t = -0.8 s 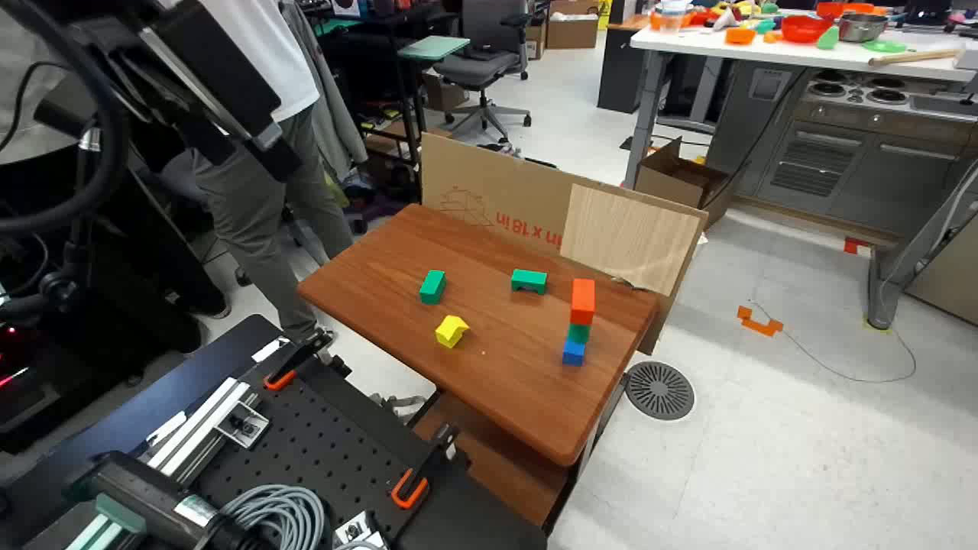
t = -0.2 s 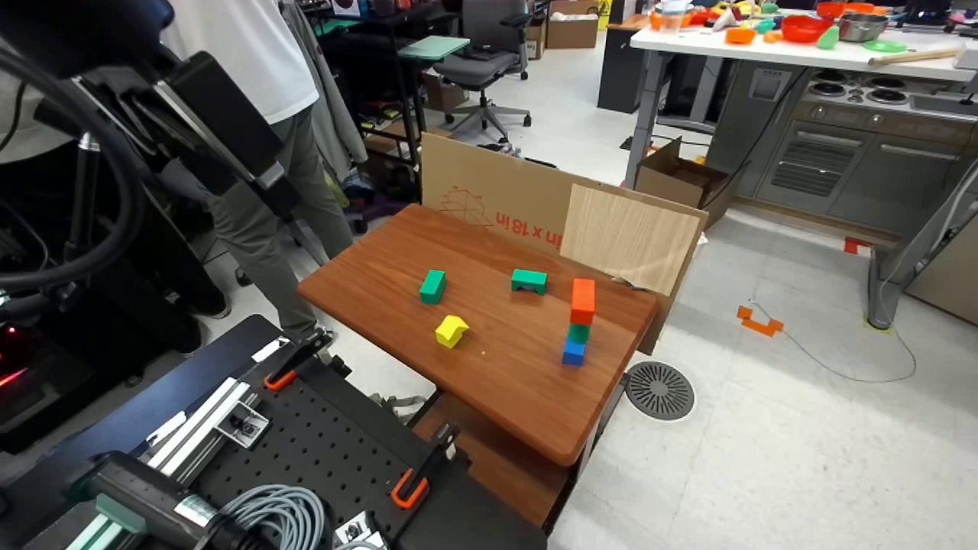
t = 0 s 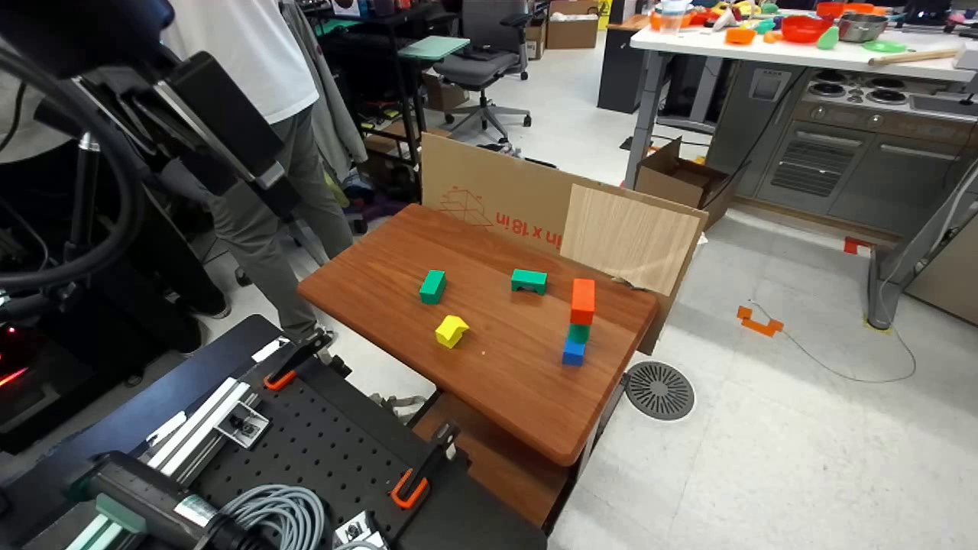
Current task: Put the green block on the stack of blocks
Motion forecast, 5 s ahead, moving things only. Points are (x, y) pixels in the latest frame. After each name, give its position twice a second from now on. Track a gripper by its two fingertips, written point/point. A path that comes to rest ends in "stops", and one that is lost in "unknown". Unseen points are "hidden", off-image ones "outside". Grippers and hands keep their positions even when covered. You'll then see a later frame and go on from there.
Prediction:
gripper: (291, 206)/(232, 188) (292, 202)/(233, 185) (341, 253)/(288, 238) (403, 320)/(354, 305) (442, 344)/(396, 327) (447, 329)/(405, 312) (435, 293)/(395, 277) (450, 278)/(408, 267) (453, 289)/(412, 280) (454, 303)/(414, 294) (448, 304)/(425, 299)

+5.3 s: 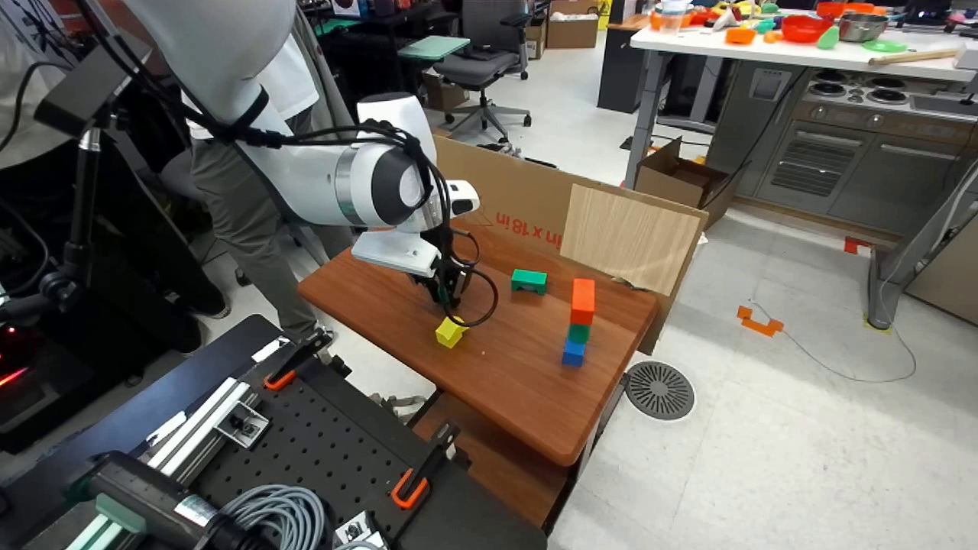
green rectangular block: (446, 286) (503, 275) (549, 270) (563, 271) (567, 273) (579, 283) stops
gripper: (455, 303)/(439, 299) (512, 290)/(494, 284) (566, 287)/(542, 277) (575, 311)/(550, 300) (574, 300)/(551, 289) (589, 314)/(566, 303) (597, 310)/(573, 300) (588, 307)/(565, 297) (587, 308)/(563, 297) (602, 315)/(548, 291) (611, 291)/(550, 269)

